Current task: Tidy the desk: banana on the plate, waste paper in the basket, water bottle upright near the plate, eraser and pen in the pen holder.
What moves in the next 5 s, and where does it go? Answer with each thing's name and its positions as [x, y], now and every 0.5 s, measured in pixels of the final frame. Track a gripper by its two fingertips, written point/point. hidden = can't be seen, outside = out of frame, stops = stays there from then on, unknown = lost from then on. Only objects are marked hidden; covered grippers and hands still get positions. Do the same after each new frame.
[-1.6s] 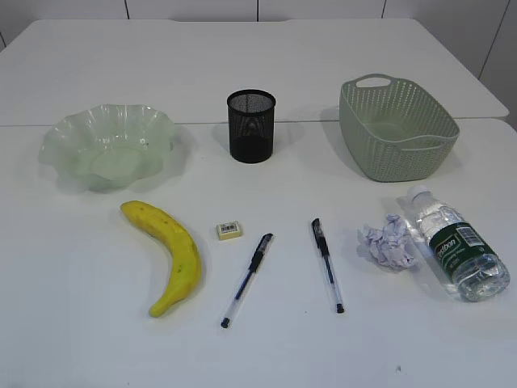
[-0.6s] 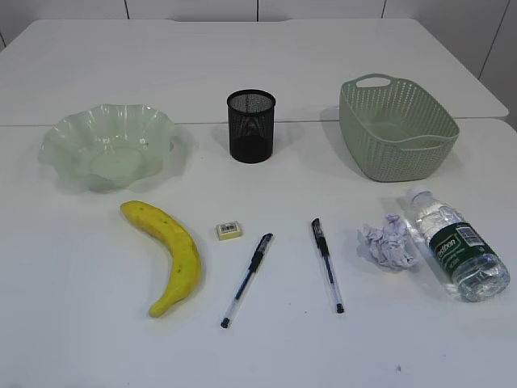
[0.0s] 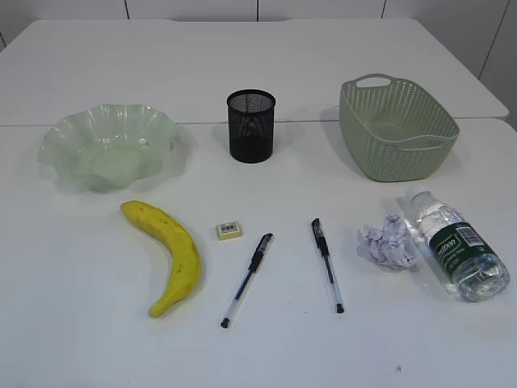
robot's left gripper: outside outside outside outside [33, 109]/[67, 123] [44, 112]/[82, 119] [80, 109]/[126, 91] [122, 150]/[162, 129] [134, 156]/[171, 137] [147, 183]/[183, 165] [142, 196]/[178, 177]
robot's right gripper: outside outside outside outside outside outside outside [511, 149]/outside [511, 149]/outside [510, 149]/outside [507, 153]/outside

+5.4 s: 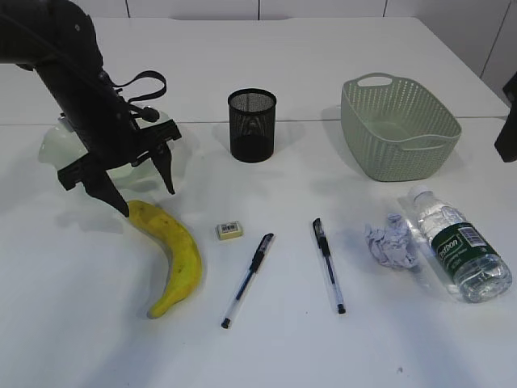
robot's left gripper: [146, 211]/[181, 193] [151, 223]/[186, 205] [152, 225]/[186, 208] [166, 226]/[201, 210] [163, 239]/[200, 227] [168, 242]/[206, 230] [169, 239]/[207, 228] [168, 239]/[206, 227] [166, 239]/[204, 228] [166, 248]/[204, 239] [171, 247]/[199, 240]

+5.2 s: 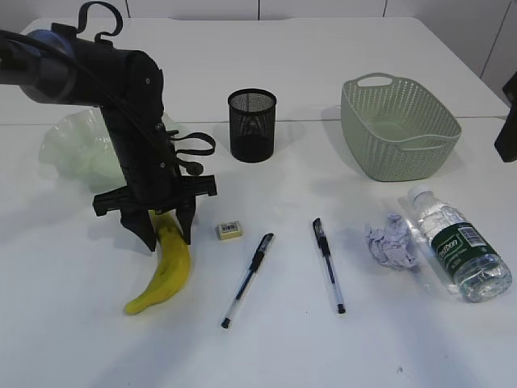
yellow banana: [167, 259] [152, 267] [150, 265] [171, 191] [183, 143] [116, 116] [75, 97] [67, 85] [85, 91] [79, 114] [87, 123]
robot's left gripper: [172, 247]/[199, 241] [167, 267]/[191, 265] [169, 266]/[188, 265] [190, 198]/[208, 197] [206, 143]/[224, 141] [147, 115]/[164, 120] [89, 93]/[107, 99] [91, 73]/[109, 76] [107, 91]/[123, 93] [97, 106]/[113, 107] [110, 122]/[125, 123]

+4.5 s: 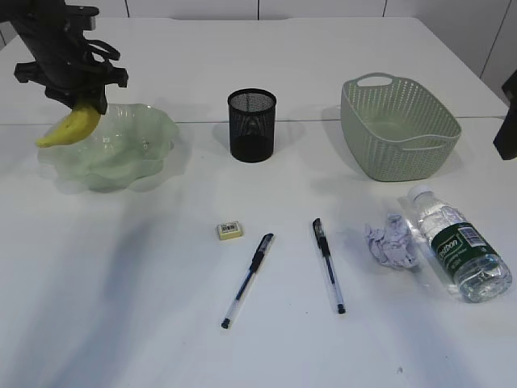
yellow banana: [79, 114] [87, 122] [94, 130] [99, 134] [120, 147] stops
robot's left gripper: [97, 105]/[113, 106] [110, 122]/[125, 122] [111, 122]/[128, 122] [113, 120]/[132, 120] [109, 121]/[134, 121] [93, 87]/[118, 88] outside outside stops
robot's right gripper: [505, 150]/outside [504, 148]/outside [504, 148]/outside [504, 148]/outside [505, 150]/outside [502, 150]/outside [491, 149]/outside [463, 185]/[500, 185] [409, 212]/[444, 212] [378, 232]/[410, 229] [377, 221]/[408, 215]

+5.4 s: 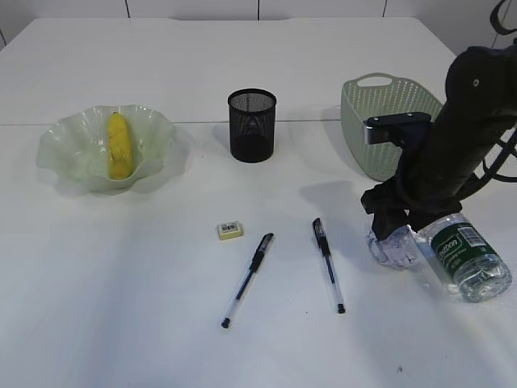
crumpled paper ball: [390, 243] [390, 243] [385, 225] [378, 192] [387, 151] [400, 108] [402, 85] [398, 115] [401, 137] stops
robot's right gripper: [379, 234]/[409, 227] [379, 242]/[406, 236] [392, 239]/[394, 239] [386, 214]/[387, 214] [364, 102]/[365, 102] [386, 66]/[387, 66] [405, 79]/[406, 79] [391, 102]/[402, 100] [403, 111]/[422, 106] [414, 93]/[435, 89] [401, 79]/[425, 77]

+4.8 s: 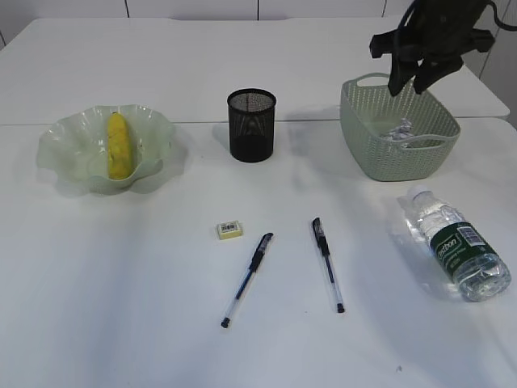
robot's right gripper: [396, 91]/[417, 89] [423, 103]/[457, 100] [466, 143]/[502, 136] [441, 163]/[487, 155] [428, 197]/[471, 187] [418, 206]/[458, 197] [425, 213]/[465, 203] [421, 221]/[460, 212] [419, 231]/[457, 222] [425, 230]/[452, 223] [426, 230]/[450, 224]

